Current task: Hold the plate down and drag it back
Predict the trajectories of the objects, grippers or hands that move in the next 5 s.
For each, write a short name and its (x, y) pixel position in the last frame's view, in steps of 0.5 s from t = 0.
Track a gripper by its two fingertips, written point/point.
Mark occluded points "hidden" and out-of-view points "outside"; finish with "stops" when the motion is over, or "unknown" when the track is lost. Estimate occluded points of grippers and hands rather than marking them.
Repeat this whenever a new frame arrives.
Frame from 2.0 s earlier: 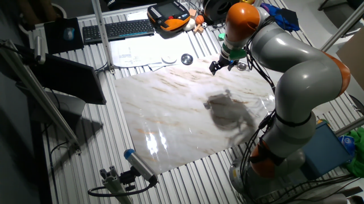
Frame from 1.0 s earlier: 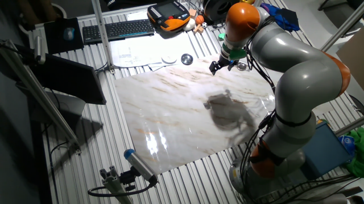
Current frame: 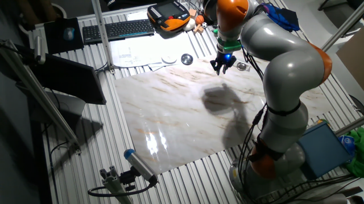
gripper: (217, 74)/(223, 73) (220, 74)/(220, 74) (220, 74)/(220, 74) (220, 74)/(220, 74) (220, 74)/(220, 74) (220, 74)/(220, 74) (223, 70)/(223, 70) (228, 67)/(228, 67) stops

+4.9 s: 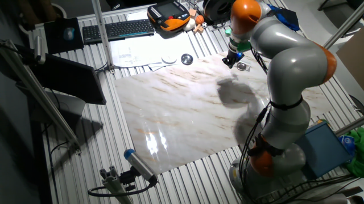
gripper: (229, 68)/(229, 68) (229, 68)/(229, 68) (233, 69)/(233, 69) (233, 70)/(233, 70) (234, 71)/(234, 71) (235, 70)/(235, 70) (235, 69)/(235, 69) (235, 70)/(235, 70) (236, 70)/(236, 70) (238, 70)/(238, 70) (239, 70)/(239, 70)

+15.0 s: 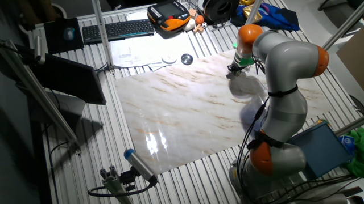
small round metal plate: (237, 72) (236, 72) (235, 73) (233, 74) (231, 74) (230, 75) (229, 76) (228, 76) (226, 77) (224, 78) (223, 79)
gripper: (233, 73)/(233, 73) (233, 73)/(233, 73) (231, 73)/(231, 73) (229, 75)/(229, 75) (227, 75)/(227, 75) (226, 76)/(226, 76) (224, 77)/(224, 77) (223, 78)/(223, 78) (221, 79)/(221, 79) (220, 80)/(220, 80) (219, 81)/(219, 81)

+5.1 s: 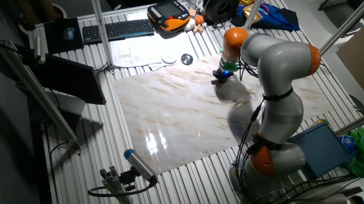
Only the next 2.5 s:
gripper: (218, 82)/(218, 82) (217, 83)/(217, 83) (216, 82)/(216, 82) (214, 79)/(214, 79) (216, 74)/(216, 74) (221, 71)/(221, 71)

